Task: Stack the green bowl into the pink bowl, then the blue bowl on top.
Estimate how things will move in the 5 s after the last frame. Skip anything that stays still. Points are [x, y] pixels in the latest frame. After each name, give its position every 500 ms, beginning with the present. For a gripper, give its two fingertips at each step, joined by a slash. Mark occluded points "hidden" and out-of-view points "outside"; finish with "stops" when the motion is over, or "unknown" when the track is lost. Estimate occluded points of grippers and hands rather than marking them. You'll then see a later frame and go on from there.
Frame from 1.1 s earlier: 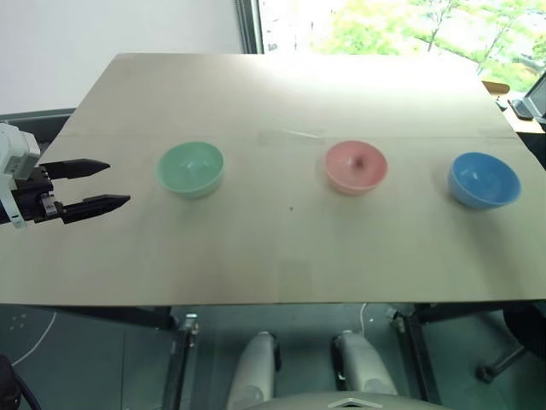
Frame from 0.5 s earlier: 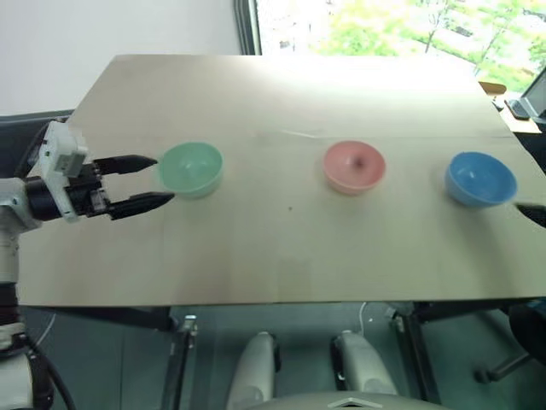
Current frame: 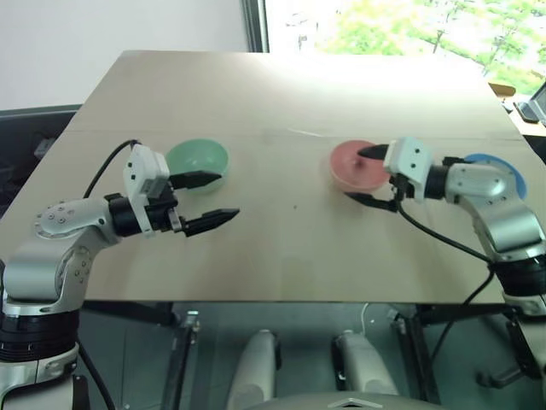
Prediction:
pink bowl: [356, 167] [356, 166] [357, 164] [334, 178] [313, 196] [315, 196] stops
green bowl: [192, 169] [192, 169] [192, 169] [192, 169] [193, 169] [197, 167] [201, 166] [235, 157] [296, 149] [308, 172] [317, 190]
left gripper: [222, 176]/[240, 210] [238, 178]/[256, 215] [243, 182]/[262, 221] [232, 183]/[254, 219] [221, 183]/[245, 214] [224, 184]/[240, 205] [226, 185]/[234, 197] [252, 180]/[256, 187] [296, 168]/[302, 179] [296, 149]/[301, 168] [292, 138]/[297, 167]
right gripper: [357, 152]/[344, 193] [342, 153]/[335, 186] [342, 178]/[338, 186] [324, 190]/[321, 213] [309, 199]/[307, 235] [320, 179]/[312, 215] [331, 159]/[316, 195] [353, 152]/[332, 188] [406, 179]/[383, 211] [430, 187]/[404, 214] [451, 191]/[424, 213]

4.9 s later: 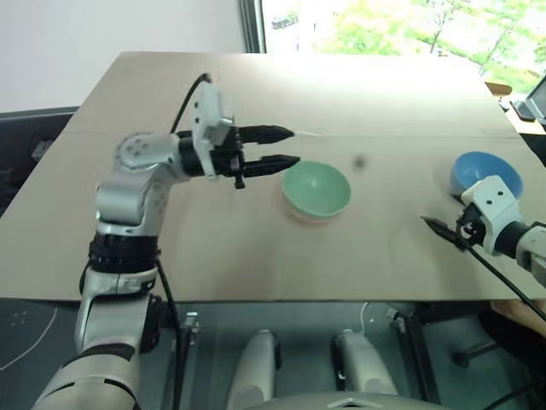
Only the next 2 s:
blue bowl: [485, 180] [488, 180] [492, 175] [434, 176] [342, 184]
left gripper: [295, 133]/[300, 159] [280, 157]/[285, 199] [278, 167]/[282, 214] [262, 167]/[273, 209] [238, 167]/[260, 201]
right gripper: [449, 194]/[421, 217] [459, 180]/[436, 196] [457, 177]/[449, 184] [409, 170]/[402, 183] [333, 161]/[322, 185]

